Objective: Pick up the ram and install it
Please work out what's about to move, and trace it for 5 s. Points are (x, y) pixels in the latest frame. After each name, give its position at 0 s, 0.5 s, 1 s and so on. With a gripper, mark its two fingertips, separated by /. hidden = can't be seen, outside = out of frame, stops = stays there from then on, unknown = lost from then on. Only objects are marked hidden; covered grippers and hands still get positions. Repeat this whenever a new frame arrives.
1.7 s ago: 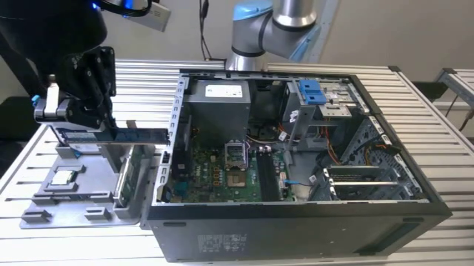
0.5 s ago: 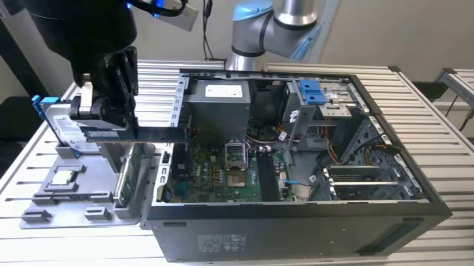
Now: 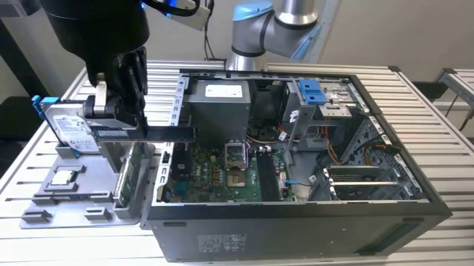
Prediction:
RAM stick: (144, 134) (153, 133) (163, 132) (172, 131) (180, 130) (188, 129) (195, 128) (201, 127) (208, 126) (214, 125) (221, 124)
gripper: (140, 137)/(139, 139) (149, 136)/(148, 138) (158, 135)/(158, 137) (167, 134)/(166, 136) (175, 132)/(175, 135) (183, 131)/(183, 133) (190, 130)/(190, 132) (197, 129)/(197, 131) (204, 128)/(204, 130) (210, 127)/(210, 129) (217, 127)/(217, 129)

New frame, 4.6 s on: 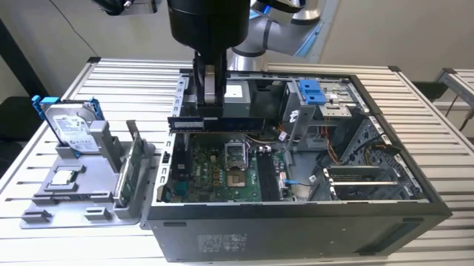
RAM stick: (216, 125) (222, 124) (228, 123) (235, 122) (240, 121) (245, 119) (251, 117) (257, 115) (262, 114) (266, 113) (270, 112)
gripper: (212, 127)/(212, 129) (218, 127)/(218, 129) (224, 126)/(224, 128) (229, 125)/(229, 127) (234, 124)/(234, 126) (239, 122)/(239, 124) (244, 120)/(245, 122) (250, 118)/(250, 120) (255, 116)/(256, 118) (261, 115)/(261, 117) (264, 114)/(265, 116)

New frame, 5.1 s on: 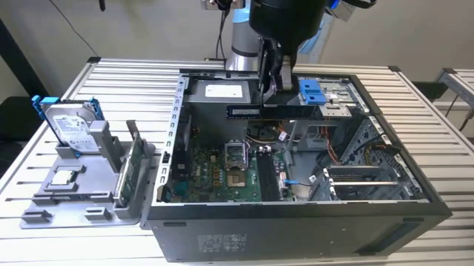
RAM stick: (271, 112) (273, 112) (276, 111) (278, 110) (278, 110) (278, 109) (278, 106) (277, 103) (277, 100) stops
gripper: (265, 114)/(266, 116) (268, 113)/(269, 115) (270, 113)/(271, 115) (272, 112)/(273, 114) (273, 112)/(273, 114) (273, 112)/(273, 114) (272, 108)/(272, 110) (271, 104)/(271, 106) stops

